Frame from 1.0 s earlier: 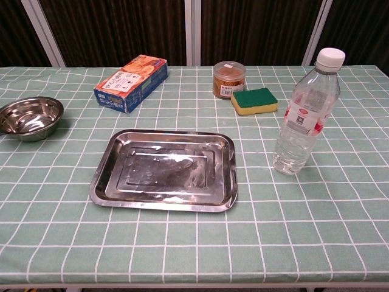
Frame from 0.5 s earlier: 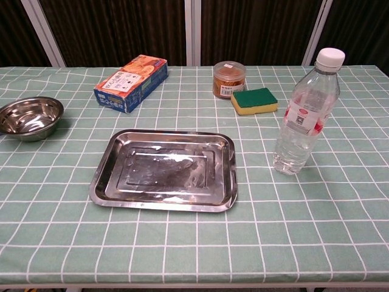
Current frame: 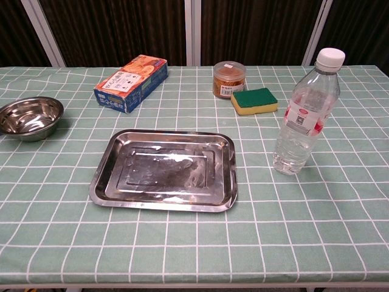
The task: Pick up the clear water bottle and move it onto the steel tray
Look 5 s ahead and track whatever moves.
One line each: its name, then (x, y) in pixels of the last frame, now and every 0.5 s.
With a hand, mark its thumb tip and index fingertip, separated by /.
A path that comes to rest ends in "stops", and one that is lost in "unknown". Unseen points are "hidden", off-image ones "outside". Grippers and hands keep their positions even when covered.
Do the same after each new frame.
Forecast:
clear water bottle: (306, 116) (306, 116) (301, 114) (307, 98) (318, 66) (322, 51) (327, 54) (292, 48) (266, 66) (225, 83) (186, 109)
five-fingered robot hand: outside (296, 129)/(294, 71) (277, 127)/(273, 82) (279, 112)/(275, 96) (289, 80)/(288, 68) (293, 61)/(294, 53) (299, 63)/(300, 56) (262, 57)/(264, 49) (236, 78)/(238, 68) (195, 97)/(199, 87) (156, 124)/(161, 113)

